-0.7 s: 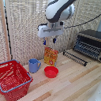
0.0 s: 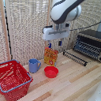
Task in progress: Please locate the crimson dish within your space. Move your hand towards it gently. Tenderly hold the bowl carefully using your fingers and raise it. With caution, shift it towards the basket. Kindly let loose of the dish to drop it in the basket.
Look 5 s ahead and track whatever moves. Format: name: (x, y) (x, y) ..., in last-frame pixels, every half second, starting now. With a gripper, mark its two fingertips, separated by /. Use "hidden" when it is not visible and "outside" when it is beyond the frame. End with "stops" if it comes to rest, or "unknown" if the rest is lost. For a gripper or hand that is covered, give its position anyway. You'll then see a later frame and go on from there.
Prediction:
red bowl: (51, 72) (51, 72) (51, 72) (51, 72) (51, 72) (51, 72) (51, 70) (51, 67) (47, 59) (36, 57) (24, 54)
gripper: (60, 45)/(51, 47) (64, 50)/(56, 52) (65, 58)/(56, 59) (64, 66)/(55, 67) (62, 71)/(54, 72) (60, 71)/(54, 72) (57, 71)/(57, 71) (59, 65)/(59, 65) (56, 56)/(55, 56) (45, 48)/(45, 48) (33, 46)/(33, 46)

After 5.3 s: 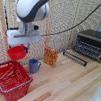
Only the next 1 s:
red bowl: (17, 53) (11, 61) (13, 81)
gripper: (26, 51)/(26, 51) (20, 61)/(19, 61) (19, 61)/(19, 61)

